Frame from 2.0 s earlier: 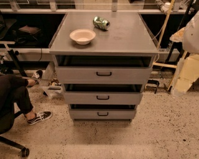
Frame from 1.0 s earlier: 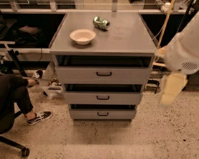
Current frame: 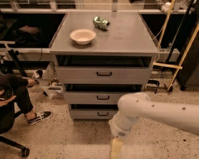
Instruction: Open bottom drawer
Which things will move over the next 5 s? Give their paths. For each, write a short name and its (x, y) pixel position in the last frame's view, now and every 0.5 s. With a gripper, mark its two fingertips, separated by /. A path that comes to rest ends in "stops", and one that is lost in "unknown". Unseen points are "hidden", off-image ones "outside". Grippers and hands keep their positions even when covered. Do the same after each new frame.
robot gripper with yellow fingers: (113, 158)/(109, 122) (107, 158)/(105, 133) (104, 158)/(103, 135) (106, 152)/(109, 125) (107, 146)/(114, 116) (107, 141)/(117, 109) (105, 139)/(116, 108) (102, 130)/(115, 106) (102, 122)/(117, 101) (102, 122)/(117, 101) (99, 119)/(118, 101)

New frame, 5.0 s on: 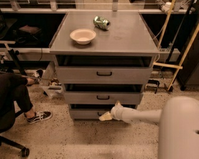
robot gripper with yellow fingers: (99, 119)/(118, 101) (100, 116)/(121, 100) (100, 118)/(120, 102) (100, 119)/(119, 104) (100, 118)/(118, 105) (100, 118)/(117, 106) (99, 122)/(117, 108) (100, 122)/(117, 108) (99, 121)/(114, 107) (99, 120)/(112, 106) (99, 116)/(111, 104)

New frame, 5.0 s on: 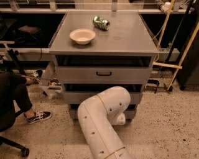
robot gripper with yellow fingers: (99, 116)/(111, 104) (101, 116)/(112, 104) (104, 116)/(115, 105) (108, 115)/(114, 109) (108, 114)/(114, 109) (108, 114)/(114, 109) (109, 114)/(115, 109) (109, 114)/(115, 109) stops

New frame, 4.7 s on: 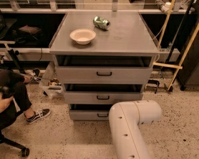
grey drawer with black handle: (103, 112) (103, 112) (103, 113) (103, 114) (103, 115) (103, 116) (103, 117) (103, 118) stops
robot gripper with yellow fingers: (109, 115)/(115, 110) (109, 115)/(115, 110) (109, 117)/(116, 111) (109, 119)/(116, 112) (109, 121)/(116, 114) (110, 123)/(117, 115) (110, 125)/(117, 117) (109, 126)/(117, 118) (110, 126)/(117, 119) (110, 127)/(117, 119) (110, 128)/(117, 120)

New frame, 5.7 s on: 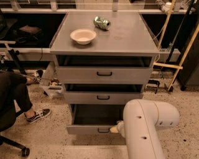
grey drawer with black handle: (103, 120) (103, 120) (103, 121) (103, 121) (103, 121) (103, 122) (103, 123) (103, 123) (103, 124) stops
robot gripper with yellow fingers: (110, 130)/(117, 122) (110, 131)/(117, 123) (110, 132)/(117, 124) (110, 132)/(117, 124) (110, 133)/(117, 125) (110, 135)/(117, 127) (110, 136)/(117, 128) (111, 137)/(118, 129) (111, 138)/(118, 130) (111, 140)/(118, 132) (111, 141)/(118, 133)

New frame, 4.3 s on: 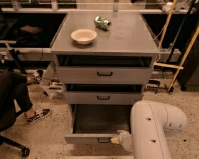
robot gripper with yellow fingers: (111, 140)/(118, 131) (111, 141)/(118, 132) (111, 142)/(118, 133) (111, 142)/(118, 134) (111, 143)/(118, 134) (111, 143)/(118, 134) (111, 143)/(118, 134) (111, 143)/(118, 134) (111, 143)/(118, 134) (110, 144)/(122, 133) (109, 145)/(130, 130)

